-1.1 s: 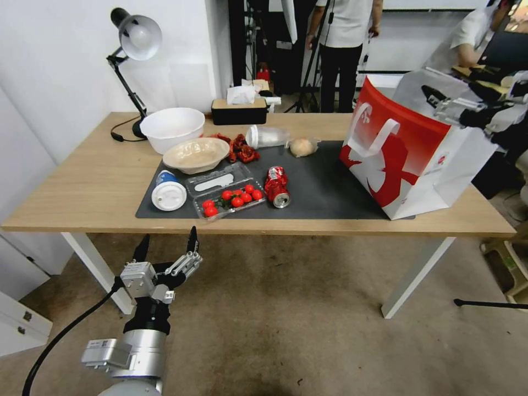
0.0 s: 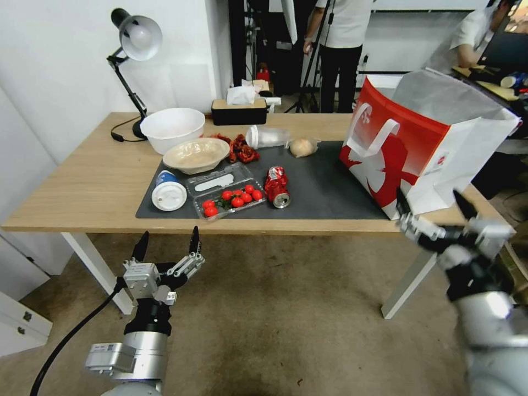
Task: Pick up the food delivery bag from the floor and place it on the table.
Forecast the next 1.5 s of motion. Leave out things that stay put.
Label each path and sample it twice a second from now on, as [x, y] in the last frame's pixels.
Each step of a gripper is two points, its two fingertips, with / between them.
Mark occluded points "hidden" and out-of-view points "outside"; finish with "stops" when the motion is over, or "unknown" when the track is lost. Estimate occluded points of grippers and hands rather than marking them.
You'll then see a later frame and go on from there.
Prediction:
robot's left gripper: [150, 232]/[197, 227] [157, 232]/[203, 229] stops
robot's right gripper: [454, 190]/[400, 189] [427, 232]/[371, 226] [410, 240]/[356, 231] [407, 242]/[353, 232]

